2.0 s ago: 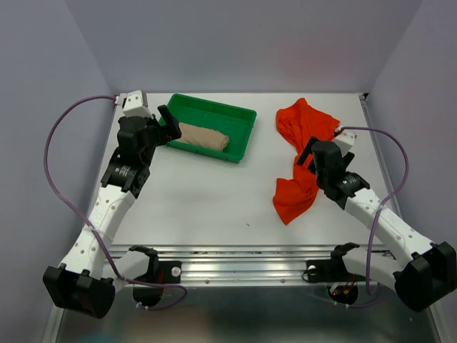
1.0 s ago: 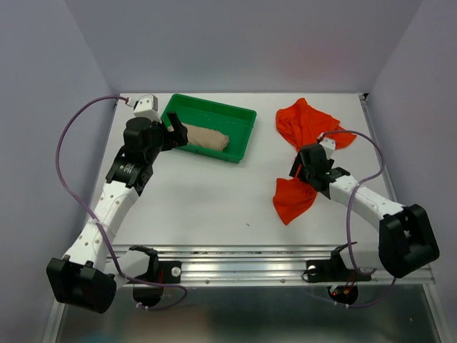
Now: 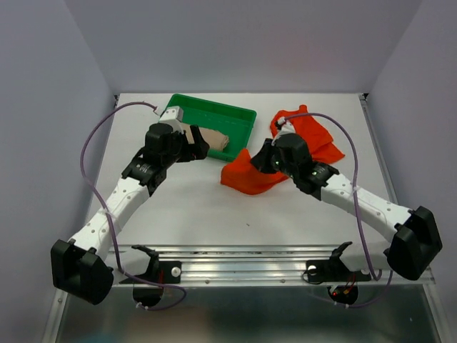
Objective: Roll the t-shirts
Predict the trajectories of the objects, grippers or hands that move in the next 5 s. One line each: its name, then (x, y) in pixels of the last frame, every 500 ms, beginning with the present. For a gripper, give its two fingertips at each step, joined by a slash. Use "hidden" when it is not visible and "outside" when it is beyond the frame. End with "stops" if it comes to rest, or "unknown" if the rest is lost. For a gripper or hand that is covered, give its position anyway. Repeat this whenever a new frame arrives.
red t-shirt: (286, 152) (277, 155) (273, 156) (276, 149) (279, 142) (293, 135) (315, 172) (314, 183) (310, 185) stops
robot's left gripper: (185, 147)/(207, 145) (188, 152)/(207, 150) (197, 188)/(218, 184) (213, 187)/(214, 187) (205, 118)/(205, 118) (187, 116)/(187, 116) (181, 143)/(201, 141) (234, 182)/(242, 183) (247, 181)/(258, 182) (257, 151)/(268, 153) (248, 145)/(258, 146)
robot's right gripper: (250, 160)/(250, 160) (300, 143)/(312, 149) (323, 173)/(332, 181) (321, 165)/(321, 165) (354, 102)/(354, 102) (397, 76)/(397, 76) (382, 99)/(382, 99) (363, 128)/(363, 128) (357, 134)/(357, 134) (354, 135)/(354, 135) (353, 135)/(353, 135)

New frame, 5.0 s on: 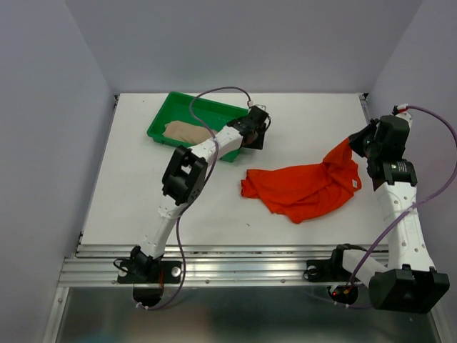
red t-shirt: (309, 186) (308, 186) (308, 186) (308, 187) (308, 187) (308, 187) (308, 187) (308, 187) (308, 187) (308, 187) (290, 179)
green plastic tray: (200, 126) (189, 122) (165, 116) stops
rolled beige t-shirt: (193, 134) (183, 130) (161, 124) stops
robot's left gripper: (248, 145)/(258, 146) (237, 127)/(247, 128) (214, 114)/(224, 113) (233, 121)/(246, 123) (252, 182)/(270, 184) (265, 210)/(279, 212) (271, 207)/(275, 207) (269, 201)/(269, 201) (266, 205)/(280, 208) (272, 207)/(272, 207) (257, 170)/(257, 170)
robot's right gripper: (353, 135)/(353, 135) (350, 139)/(350, 139) (348, 140)/(348, 140) (345, 144)/(345, 144) (342, 147)/(342, 147) stops

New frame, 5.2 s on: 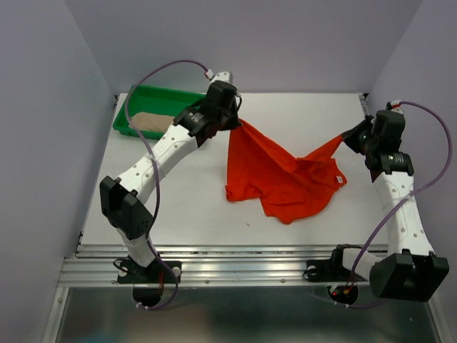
red t-shirt: (281, 174) (269, 143) (271, 124) (281, 121) (288, 142) (279, 169) (270, 184) (275, 179) (281, 174) (284, 172) (286, 171)
robot's left gripper: (238, 121)/(238, 121) (199, 86)/(199, 86) (196, 90)/(196, 90) (157, 59)/(157, 59) (139, 58)/(139, 58) (197, 62)/(197, 62) (230, 105)/(230, 105) (234, 100)/(234, 100) (233, 97)/(233, 97) (235, 103)/(235, 103) (234, 103)/(234, 103)
robot's right gripper: (343, 132)/(343, 132) (371, 84)/(371, 84) (366, 88)/(366, 88) (439, 50)/(439, 50) outside (407, 103)/(407, 103) (363, 145)/(363, 145) (365, 142)/(365, 142) (365, 127)/(365, 127) (371, 114)/(371, 114) (366, 129)/(366, 129)

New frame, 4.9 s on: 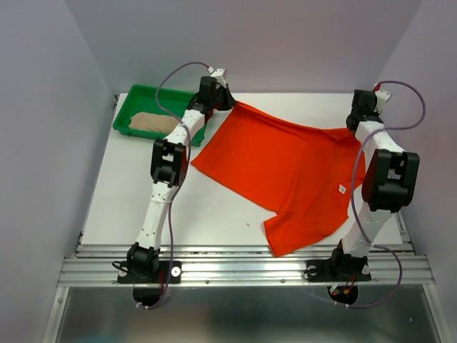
red t-shirt: (286, 171) (285, 174) (285, 177) (284, 179) (284, 180) (283, 181) stops
robot's left gripper: (235, 103)/(235, 103) (232, 104)/(232, 104) (231, 108)/(231, 108) (229, 113)/(229, 113) (227, 117)/(227, 117) (226, 121)/(226, 121) (226, 121)/(226, 121) (226, 124)/(226, 124) (226, 124)/(226, 124) (221, 125)/(230, 125) (226, 122)/(234, 122)
robot's right gripper: (366, 127)/(366, 127) (362, 145)/(362, 145) (354, 164)/(354, 164) (349, 173)/(349, 173) (342, 185)/(342, 185) (341, 191)/(341, 191) (340, 193)/(340, 193) (337, 194)/(337, 194) (333, 198)/(333, 198) (326, 194)/(335, 204) (333, 191)/(338, 197)

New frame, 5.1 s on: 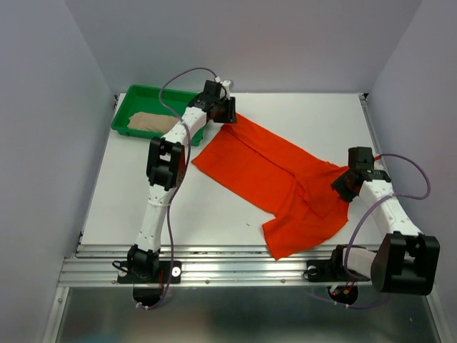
red t-shirt: (281, 184) (281, 184) (284, 181) (288, 177) stops
robot's left gripper: (228, 121)/(236, 121) (236, 122)/(243, 122) (234, 129)/(241, 129) stops
robot's right gripper: (336, 190)/(341, 195) (350, 185)/(352, 188) (358, 180)/(360, 182) (357, 160)/(359, 164) (346, 179)/(351, 187) (337, 198)/(341, 204) (337, 197)/(341, 202) (339, 199)/(339, 199) (343, 194)/(343, 194) stops

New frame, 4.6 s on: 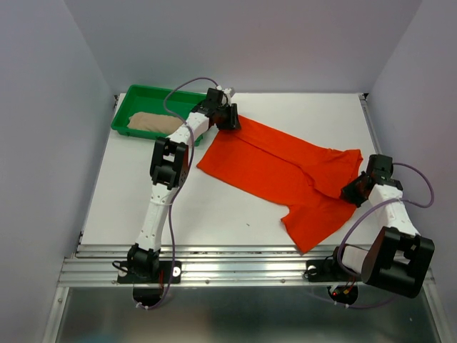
robot's right gripper: (341, 197)/(341, 197) (340, 197)/(340, 197) (337, 199)/(337, 199) (334, 203)/(335, 205) (349, 176)/(353, 181) (353, 153)/(358, 158) (360, 156)/(367, 163) (360, 164)/(360, 164) (366, 170)/(366, 170) (366, 160)/(372, 168) (358, 172)/(358, 172)

